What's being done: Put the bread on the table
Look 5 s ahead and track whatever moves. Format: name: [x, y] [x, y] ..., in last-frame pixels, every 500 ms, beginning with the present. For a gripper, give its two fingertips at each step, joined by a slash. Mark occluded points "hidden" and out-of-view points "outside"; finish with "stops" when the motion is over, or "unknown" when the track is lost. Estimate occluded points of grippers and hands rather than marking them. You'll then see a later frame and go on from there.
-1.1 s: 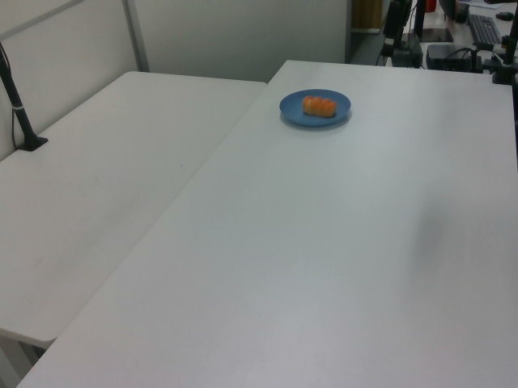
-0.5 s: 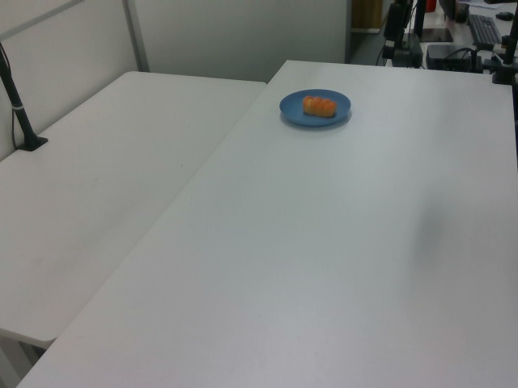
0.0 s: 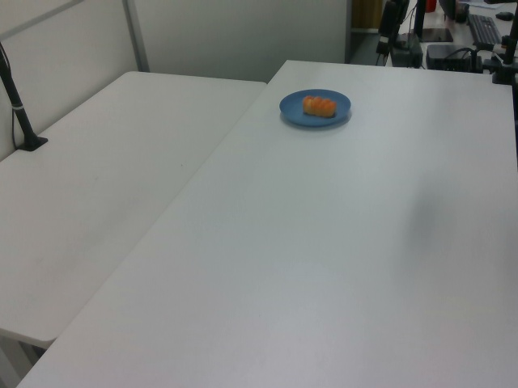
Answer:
golden bread roll: [319, 107] [319, 107] [319, 107] [319, 107] [318, 104] [315, 97] [328, 66] [375, 107] [398, 210] [387, 285] [398, 299]
gripper: [389, 42]/[380, 53] [367, 39]/[355, 51] [347, 50]/[332, 63] [334, 80]/[318, 93] [331, 97]/[317, 110] [321, 97]/[318, 98] [331, 64]/[330, 65] [381, 101]/[381, 102] [402, 202]/[403, 204] [392, 279]/[393, 283] [401, 286]/[404, 297]

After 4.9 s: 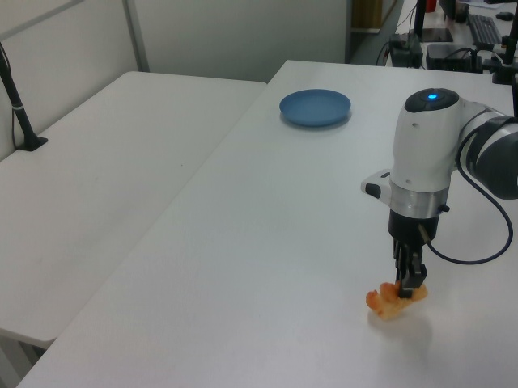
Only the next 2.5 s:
gripper: [401, 288]/[404, 295] [402, 286]/[408, 302] [402, 252]/[407, 277] [388, 130]/[379, 153] [380, 74]/[365, 87] [386, 58]/[375, 70]

